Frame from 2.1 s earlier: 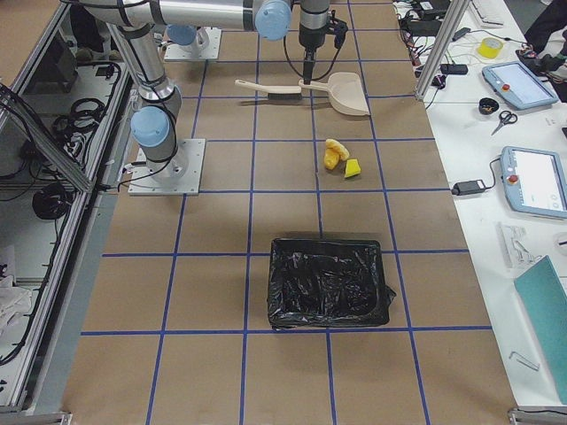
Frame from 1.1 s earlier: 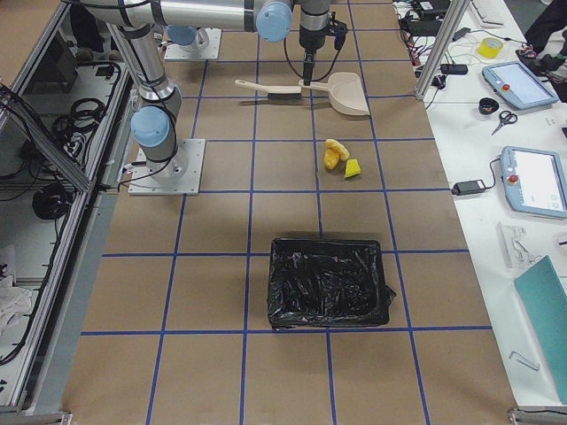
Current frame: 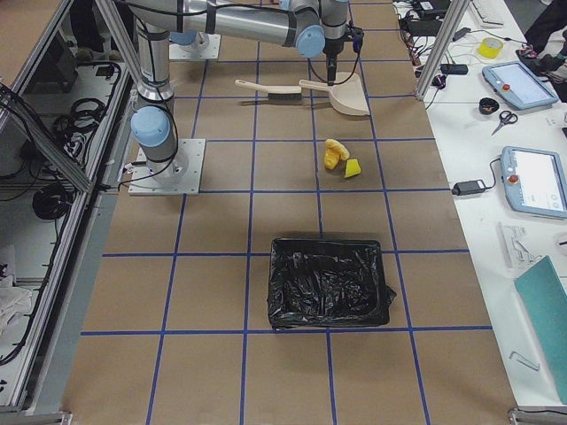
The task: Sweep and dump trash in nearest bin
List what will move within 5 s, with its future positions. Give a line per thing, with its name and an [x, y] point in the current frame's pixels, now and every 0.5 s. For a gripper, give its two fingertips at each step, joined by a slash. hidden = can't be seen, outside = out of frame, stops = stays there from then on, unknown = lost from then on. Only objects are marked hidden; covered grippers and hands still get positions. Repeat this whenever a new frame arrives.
beige dustpan: [342, 93] [342, 93] [342, 93] [342, 93] [342, 93] [342, 93] [343, 92] [343, 91] [357, 93] [376, 94] [375, 111]
robot's left gripper: outside outside/[291, 2] [277, 12]/[277, 22] [266, 25]/[264, 36] [259, 41]/[257, 53] [255, 56]/[253, 67] [254, 67]/[252, 79] [251, 76]/[249, 87] [249, 82]/[248, 87] stops
robot's right gripper: [330, 68]/[330, 85] [332, 66]/[335, 82] [318, 69]/[321, 83] [309, 82]/[312, 95] [308, 82]/[310, 93] [309, 83]/[310, 91] [311, 83]/[312, 90] [312, 84]/[313, 90] [324, 79]/[325, 84] [341, 88]/[343, 94] [339, 108]/[343, 114]

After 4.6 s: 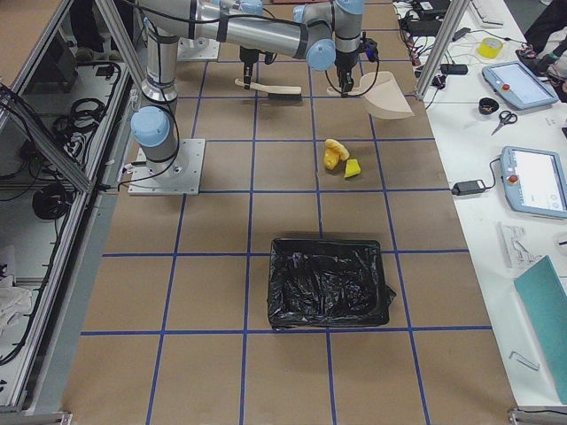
beige hand brush: [270, 89] hidden hidden hidden [309, 78] [312, 86] [317, 100] [318, 109] [317, 115] [315, 120] hidden
beige dustpan: [379, 95] [375, 114] [370, 134] [363, 153] [347, 170] [339, 182] [338, 191] [337, 196] [336, 200] [335, 204] [335, 204]
robot's left gripper: [248, 83]/[248, 87] [248, 83]/[248, 89] [248, 86]/[248, 89] [261, 78]/[261, 82] [280, 79]/[282, 82] [290, 91]/[293, 93] [296, 108]/[300, 111] [294, 122]/[298, 124] [291, 125]/[295, 128] [293, 128]/[297, 130] [290, 138]/[294, 141]
robot's right gripper: [342, 91]/[344, 97] [338, 111]/[342, 117] [336, 134]/[342, 139] [331, 158]/[339, 163] [324, 183]/[334, 187] [327, 213]/[337, 217] [326, 217]/[335, 221] [322, 217]/[332, 220] [330, 226]/[339, 228] stops

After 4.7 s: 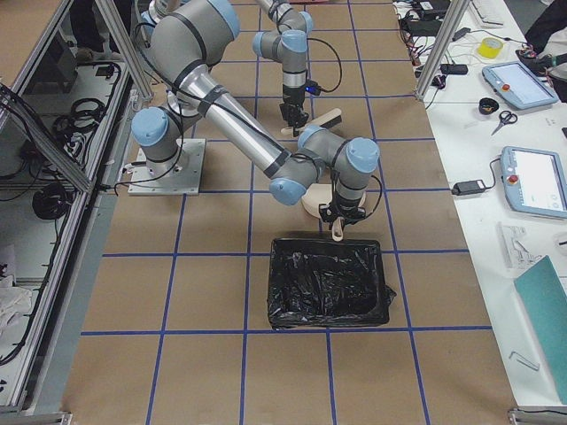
beige dustpan: [334, 205] [335, 203] [336, 202] [337, 200] [337, 199] [337, 197] [337, 196] [337, 195] [336, 194] [338, 189] [342, 184]
yellow sponge piece: hidden hidden hidden hidden hidden hidden [363, 184] [361, 186] [360, 188] [361, 181] [365, 171]
robot's left gripper: [292, 132]/[296, 135] [291, 141]/[295, 144] [295, 147]/[298, 150] [299, 151]/[301, 154] [305, 158]/[307, 161] [305, 165]/[306, 169] [299, 172]/[300, 176] [292, 175]/[293, 179] [293, 162]/[294, 165] [302, 145]/[302, 148] [314, 120]/[315, 124]
robot's right gripper: [331, 228]/[340, 229] [330, 227]/[340, 228] [331, 225]/[341, 226] [331, 222]/[341, 223] [331, 222]/[341, 223] [331, 222]/[340, 223] [325, 221]/[335, 223] [325, 219]/[335, 221] [326, 218]/[335, 220] [327, 212]/[336, 214] [326, 208]/[335, 211]

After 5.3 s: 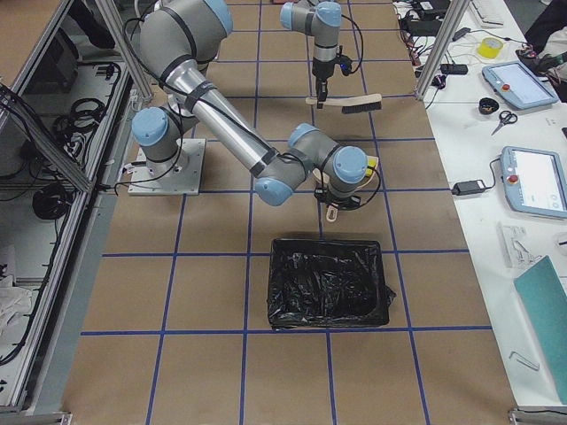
beige hand brush: [347, 103] [324, 92] [301, 80] [290, 80] [282, 84] [278, 86] [276, 87] [273, 88] [272, 89] [272, 89] hidden
beige dustpan: [344, 182] [347, 180] [349, 178] [343, 200] [334, 228] [326, 251] [319, 271] [312, 290] [318, 293] [330, 278] [343, 238]
yellow sponge piece: [368, 166] [371, 169] [375, 172] [369, 194] [359, 221] [352, 244] [347, 264] [342, 283] [345, 284] hidden hidden
robot's left gripper: [319, 104]/[320, 108] [308, 78]/[309, 82] [278, 72]/[278, 76] [260, 71]/[260, 75] [257, 75]/[257, 79] [255, 76]/[254, 79] [253, 76]/[252, 80] [253, 76]/[251, 81] [254, 73]/[252, 82] [258, 69]/[256, 80] [281, 50]/[280, 62]
robot's right gripper: [329, 205]/[338, 208] [337, 196]/[346, 199] [331, 209]/[342, 212] [331, 227]/[342, 229] [316, 261]/[329, 264] [311, 293]/[325, 296] [306, 320]/[320, 322] [297, 330]/[311, 333] [311, 320]/[327, 322] [317, 326]/[333, 327] [322, 315]/[337, 317]

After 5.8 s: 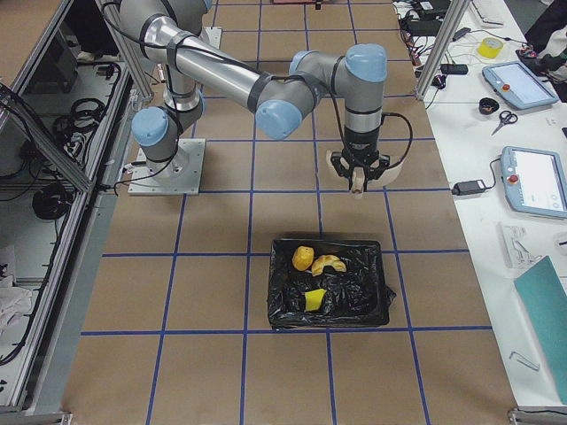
beige dustpan: [364, 169] [374, 137] [385, 104] [382, 86] [369, 84] [361, 85] [358, 85] [354, 88] [350, 90] [346, 91] [344, 92]
robot's left gripper: outside/[319, 8] outside outside outside stops
robot's right gripper: [352, 187]/[364, 188] [360, 135]/[369, 138] [358, 101]/[364, 106] [348, 83]/[351, 88] [336, 78]/[337, 83] [331, 79]/[331, 84] [328, 84]/[330, 89] [322, 85]/[324, 89] [319, 85]/[320, 89] [315, 85]/[316, 90] [312, 86]/[313, 91]

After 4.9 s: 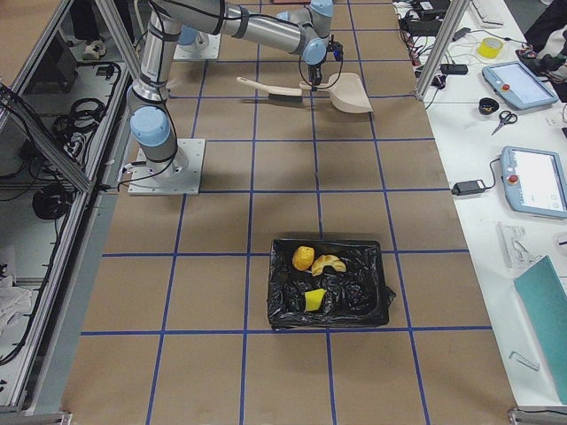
robot's right gripper: [313, 86]/[314, 91] [312, 85]/[313, 89] [312, 84]/[313, 89] [313, 82]/[314, 89] [320, 67]/[323, 80] [335, 66]/[338, 78] [331, 67]/[332, 81] [316, 55]/[315, 71] [311, 58]/[309, 75] stops

